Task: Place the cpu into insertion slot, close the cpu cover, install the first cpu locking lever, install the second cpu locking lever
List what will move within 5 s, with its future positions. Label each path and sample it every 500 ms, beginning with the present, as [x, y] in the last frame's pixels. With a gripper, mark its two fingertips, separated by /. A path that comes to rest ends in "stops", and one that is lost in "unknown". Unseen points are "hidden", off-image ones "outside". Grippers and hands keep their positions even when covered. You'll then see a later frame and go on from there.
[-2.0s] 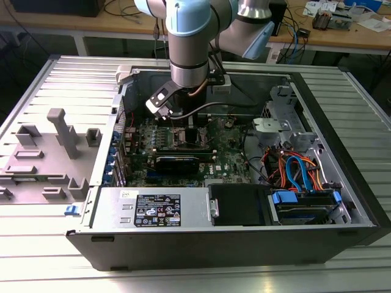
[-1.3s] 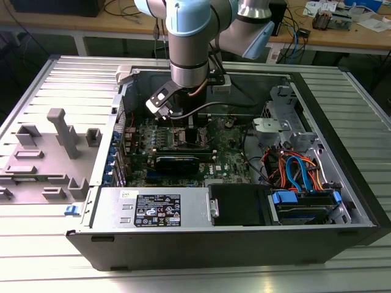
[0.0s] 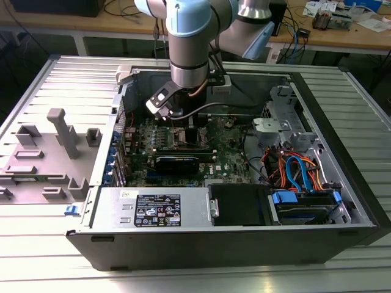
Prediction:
gripper: [191, 146]/[190, 132] [191, 145]/[190, 131] [191, 143]/[190, 129] [191, 141]/[190, 127] [191, 138]/[191, 131] [191, 135]/[191, 134] [191, 134]/[191, 134] [191, 134]/[191, 134] [191, 134]/[191, 134] [191, 133]/[191, 133] [191, 130]/[191, 130]

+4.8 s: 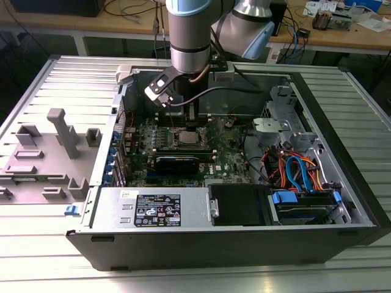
gripper: [191, 131]/[191, 131] [190, 130]/[190, 130] [190, 129]/[190, 129] [190, 125]/[190, 125] [191, 123]/[191, 122] [196, 123]/[196, 123] [202, 123]/[202, 123] [204, 121]/[204, 121] [207, 121]/[207, 121] [213, 121]/[213, 121] [217, 121]/[217, 120]

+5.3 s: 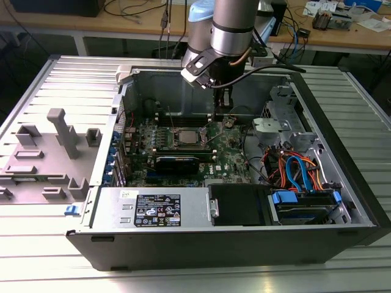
gripper: [218, 120]/[218, 120] [218, 121]/[218, 120] [218, 121]/[218, 120] [219, 121]/[219, 120] [222, 121]/[222, 120] [224, 121]/[224, 120] [226, 121]/[226, 120] [228, 121]/[228, 121] [229, 121]/[229, 121] [229, 123]/[229, 123] [229, 124]/[229, 124]

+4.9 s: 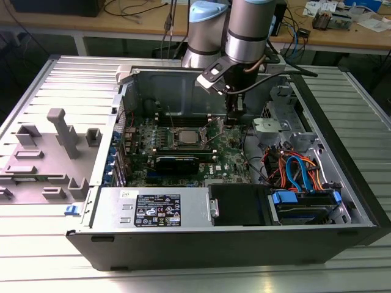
metal CPU socket cover: [213, 130] [212, 130] [211, 129] [210, 129] [209, 129] [207, 128] [206, 128] [205, 128] stops
gripper: [229, 124]/[229, 124] [229, 125]/[229, 125] [227, 125]/[227, 124] [224, 125]/[224, 124] [220, 124]/[220, 124] [217, 124]/[217, 124] [214, 124]/[214, 124] [212, 124]/[212, 124] stops

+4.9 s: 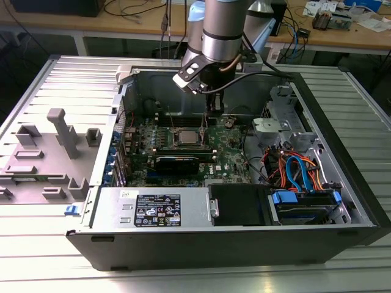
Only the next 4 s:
metal CPU socket cover: [203, 128] [198, 130] [194, 133] [190, 136] stops
gripper: [211, 124]/[211, 124] [209, 124]/[209, 124] [207, 124]/[207, 124] [206, 124]/[206, 124] [203, 124]/[203, 124] stops

